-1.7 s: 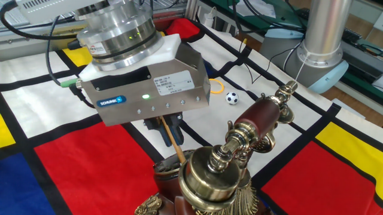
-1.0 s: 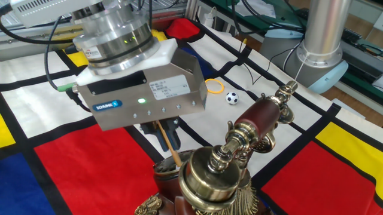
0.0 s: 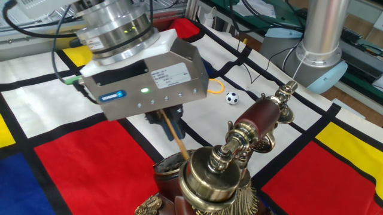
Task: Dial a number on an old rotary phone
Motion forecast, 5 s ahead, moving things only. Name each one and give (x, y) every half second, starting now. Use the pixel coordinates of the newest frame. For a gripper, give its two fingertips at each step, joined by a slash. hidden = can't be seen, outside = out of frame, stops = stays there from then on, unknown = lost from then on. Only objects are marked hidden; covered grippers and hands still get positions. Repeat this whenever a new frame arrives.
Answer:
wooden stick: (174, 134) (180, 133) (180, 132) (176, 134) (175, 134) (177, 131) (178, 132) (177, 135) (175, 139) (169, 142) (161, 140)
gripper: (179, 135)/(175, 136) (190, 132)/(186, 133) (187, 132)/(183, 133) (182, 135)/(177, 136) (181, 137)/(177, 138) (183, 132)/(179, 133) (184, 134)/(180, 136) (185, 138)/(180, 139) (182, 142)/(177, 143) (174, 145)/(170, 147) (168, 149)/(163, 151)

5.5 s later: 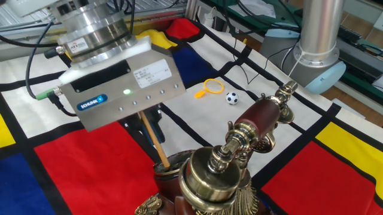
wooden stick: (154, 139) (167, 134) (179, 130) (181, 130) (181, 131) (181, 132) (180, 134) (177, 133) stops
gripper: (160, 140)/(156, 142) (165, 138)/(161, 140) (187, 130)/(183, 131) (190, 129)/(186, 131) (190, 132)/(186, 133) (187, 132)/(183, 133) (188, 134)/(184, 135) (184, 129)/(180, 130) (183, 133)/(179, 134) (182, 135)/(178, 136) (185, 133)/(181, 134)

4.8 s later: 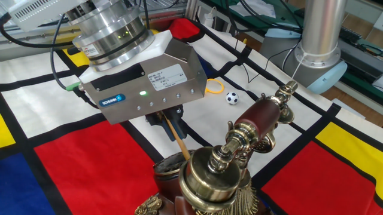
wooden stick: (176, 136) (178, 135) (180, 136) (179, 137) (177, 139) (175, 141) (173, 142) (171, 143) (169, 145) (167, 146) (164, 148)
gripper: (184, 134)/(179, 135) (187, 131)/(183, 132) (187, 133)/(183, 134) (187, 136)/(183, 137) (185, 138)/(181, 139) (184, 140)/(180, 141) (183, 142)/(179, 143) (181, 142)/(176, 143) (179, 145)/(175, 146) (175, 145)/(171, 146) (173, 148)/(169, 149)

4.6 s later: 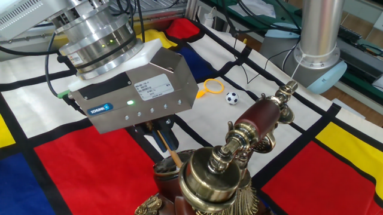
wooden stick: (167, 146) (163, 148) (158, 150) (155, 151) (153, 151) (152, 152) (151, 152) stops
gripper: (175, 145)/(171, 146) (173, 148)/(169, 149) (163, 150)/(159, 151) (160, 153)/(156, 153) (158, 153)/(154, 153) (158, 153)/(154, 154) (156, 154)/(153, 154) (156, 154)/(152, 154) stops

